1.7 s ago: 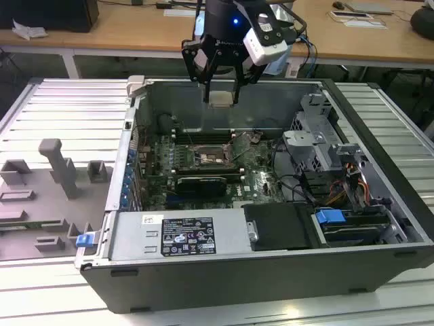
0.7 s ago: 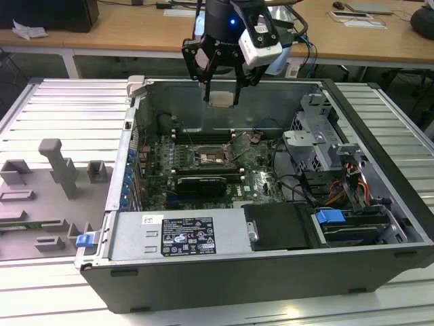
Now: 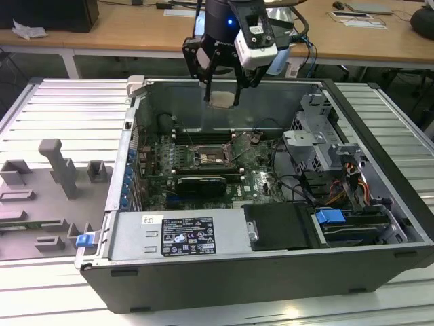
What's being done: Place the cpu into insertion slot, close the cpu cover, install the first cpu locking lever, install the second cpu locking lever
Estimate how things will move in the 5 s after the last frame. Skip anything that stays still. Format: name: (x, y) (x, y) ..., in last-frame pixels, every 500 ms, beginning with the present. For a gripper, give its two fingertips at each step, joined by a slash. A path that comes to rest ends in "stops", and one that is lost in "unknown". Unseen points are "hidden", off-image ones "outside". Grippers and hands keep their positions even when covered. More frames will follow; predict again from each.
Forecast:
gripper: (234, 105)/(210, 102) (235, 106)/(211, 101) (235, 107)/(212, 101) (236, 108)/(213, 101) (236, 108)/(214, 101) (236, 109)/(215, 101) (236, 109)/(216, 100) (237, 110)/(216, 100) stops

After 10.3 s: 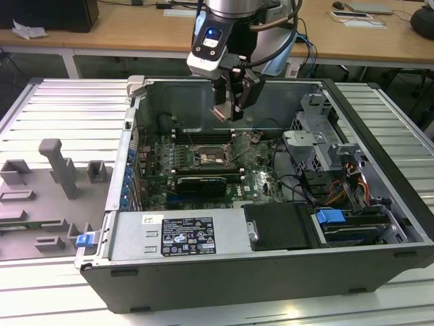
silver cpu chip: (226, 111) (225, 112) (225, 115) (224, 118) (224, 123) (223, 127) (223, 129) (222, 131) stops
gripper: (235, 121)/(221, 108) (235, 123)/(221, 110) (234, 126)/(222, 112) (233, 130)/(222, 116) (232, 134)/(223, 119) (230, 138)/(222, 123) (229, 140)/(222, 125) (229, 142)/(222, 127) stops

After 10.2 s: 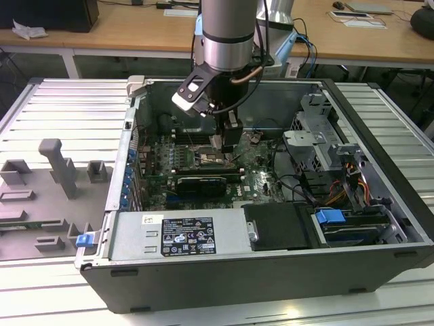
silver cpu chip: (220, 142) (220, 143) (220, 143) (220, 144) (219, 145) (217, 146) (215, 147) stops
gripper: (227, 153)/(222, 138) (227, 154)/(222, 139) (227, 154)/(222, 139) (226, 155)/(222, 140) (226, 157)/(222, 142) (222, 158)/(219, 143) (219, 159)/(217, 144) (219, 160)/(217, 145) stops

